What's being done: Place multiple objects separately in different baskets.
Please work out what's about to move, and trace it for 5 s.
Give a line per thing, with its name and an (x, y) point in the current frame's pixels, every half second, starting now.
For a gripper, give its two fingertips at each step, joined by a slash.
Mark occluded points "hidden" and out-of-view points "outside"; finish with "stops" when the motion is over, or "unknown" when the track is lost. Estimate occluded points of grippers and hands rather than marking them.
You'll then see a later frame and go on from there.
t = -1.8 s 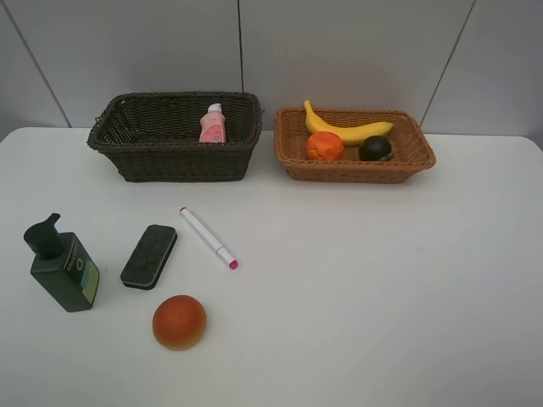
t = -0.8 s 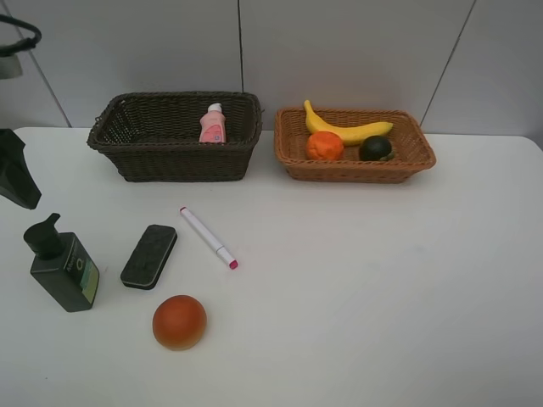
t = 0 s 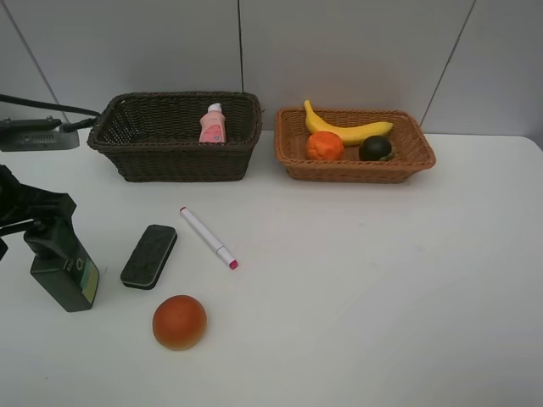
dark green pump bottle: (64, 266) (64, 266) (64, 266) (61, 266) (56, 201) (62, 82) (116, 92) (134, 115) (142, 122) (149, 122) (149, 122)
black robot gripper: (0, 260)/(70, 258) (14, 271)/(82, 267) (27, 278)/(88, 274) (33, 275)/(78, 274) (28, 206)/(69, 208) (36, 85)/(72, 86) (102, 97)/(129, 98) (116, 115)/(146, 117) (107, 113)/(152, 115) (107, 107)/(157, 108) (117, 114)/(174, 116)

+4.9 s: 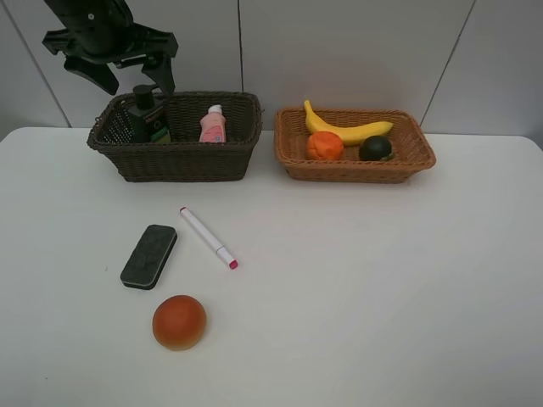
black board eraser: (148, 257) (148, 257) (148, 257) (148, 257) (148, 257) (148, 257) (148, 257) (148, 257) (148, 257) (150, 202) (158, 137)
black robot gripper: (114, 94)/(170, 95) (128, 177)/(187, 181) (124, 218)/(184, 221) (120, 257)/(180, 259) (119, 255)/(177, 258) (118, 259)/(175, 263) (119, 262)/(175, 267) (126, 263)/(168, 268) (130, 264)/(164, 268) (130, 209)/(167, 213) (137, 144)/(176, 147)

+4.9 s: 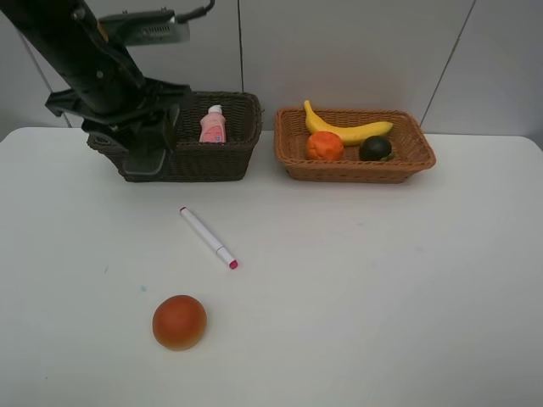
black board eraser: (152, 140) (179, 129) (205, 119) (206, 120) (199, 129) (195, 135) stops
black robot gripper: (130, 148)/(171, 151) (161, 132)/(195, 135) (190, 117)/(218, 121) (189, 113)/(221, 116) (178, 106)/(220, 108) (168, 85)/(222, 91) (164, 96)/(212, 113) (163, 212)/(174, 238) (159, 289)/(158, 323) (175, 306)/(171, 342) (176, 311)/(171, 347)

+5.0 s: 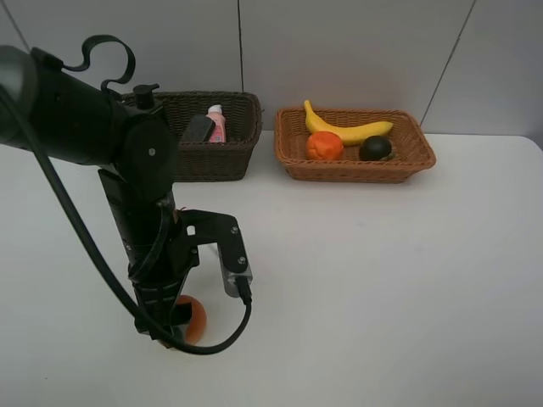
round red-orange peach: (179, 322) (179, 322) (182, 317) (194, 294) (206, 271) (287, 119) (343, 76) (350, 102) (349, 117) (352, 125) (354, 131)
black robot gripper: (176, 311)/(171, 348) (176, 315)/(171, 352) (179, 312)/(174, 350) (189, 288)/(183, 324) (199, 264)/(192, 298) (280, 114)/(278, 151) (342, 76)/(341, 108) (353, 103)/(354, 131) (354, 111)/(352, 137) (359, 109)/(352, 134) (352, 103)/(342, 128)

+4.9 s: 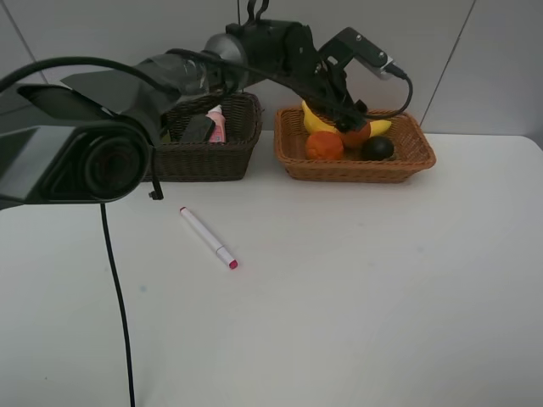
white marker with pink ends: (209, 238) (209, 238) (209, 238) (209, 238) (209, 238) (209, 238) (209, 238) (208, 238) (203, 241) (202, 200) (203, 138)
black robot gripper: (362, 108)/(351, 131) (317, 89)/(312, 121) (252, 137)/(246, 168) (225, 183)/(186, 218) (224, 210)/(181, 244) (228, 231)/(189, 263) (229, 234)/(192, 266) (227, 236)/(194, 266) (210, 243)/(204, 250) (208, 201)/(201, 209) (208, 139)/(200, 148)

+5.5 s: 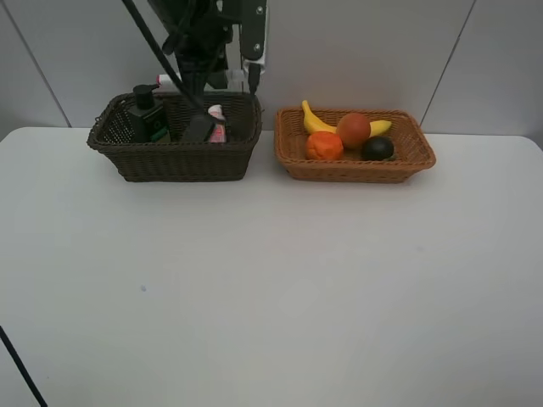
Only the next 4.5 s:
white marker with pink ends: (205, 78) (203, 94) (206, 116) (208, 133) hidden hidden hidden hidden hidden hidden
black robot gripper: (207, 80)/(199, 90) (207, 96)/(202, 108) (209, 117)/(205, 128) (215, 129)/(213, 138) (212, 128)/(221, 141) (207, 109)/(216, 121) outside outside outside outside

